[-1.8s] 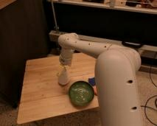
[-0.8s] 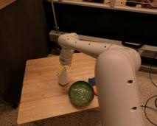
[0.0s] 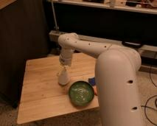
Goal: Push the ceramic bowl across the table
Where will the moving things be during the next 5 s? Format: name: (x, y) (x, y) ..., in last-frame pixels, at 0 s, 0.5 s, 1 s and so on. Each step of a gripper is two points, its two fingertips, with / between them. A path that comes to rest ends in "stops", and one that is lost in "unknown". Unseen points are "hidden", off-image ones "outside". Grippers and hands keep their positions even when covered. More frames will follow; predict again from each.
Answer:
robot's right gripper: (59, 75)/(67, 66) (59, 72)/(68, 60) (68, 66)/(73, 58) (69, 65)/(73, 58) (68, 72)/(73, 65) (73, 86)/(78, 79) (76, 93)/(80, 88) (72, 95)/(76, 89) (70, 96)/(74, 90) (72, 92)/(77, 87) (78, 90)/(83, 86)

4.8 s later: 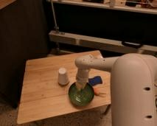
green ceramic bowl: (81, 94) (81, 94) (82, 90) (81, 85) (80, 79) (81, 75) (81, 74) stops
blue sponge: (95, 81) (95, 81) (97, 79) (98, 78) stops
orange toy carrot: (95, 91) (95, 91) (96, 89) (95, 88) hidden hidden hidden (94, 88) stops
robot's right gripper: (76, 90)/(82, 86) (79, 88)/(85, 84) (76, 84)/(81, 80) (73, 80)/(79, 76) (76, 75)/(81, 71) (76, 67)/(82, 64) (76, 67)/(81, 64) (76, 63)/(81, 60) (74, 64)/(82, 58) (74, 66)/(82, 60) (75, 68)/(78, 66)

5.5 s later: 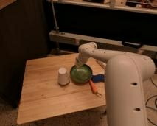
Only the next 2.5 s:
green ceramic bowl: (81, 73) (81, 72) (80, 71) (79, 70) (78, 67) (77, 66)
robot's right gripper: (77, 66)/(77, 65) (78, 66)/(78, 65) (76, 65)/(77, 65) (76, 63)/(76, 62) (73, 61)/(74, 61) (74, 60)/(75, 59)

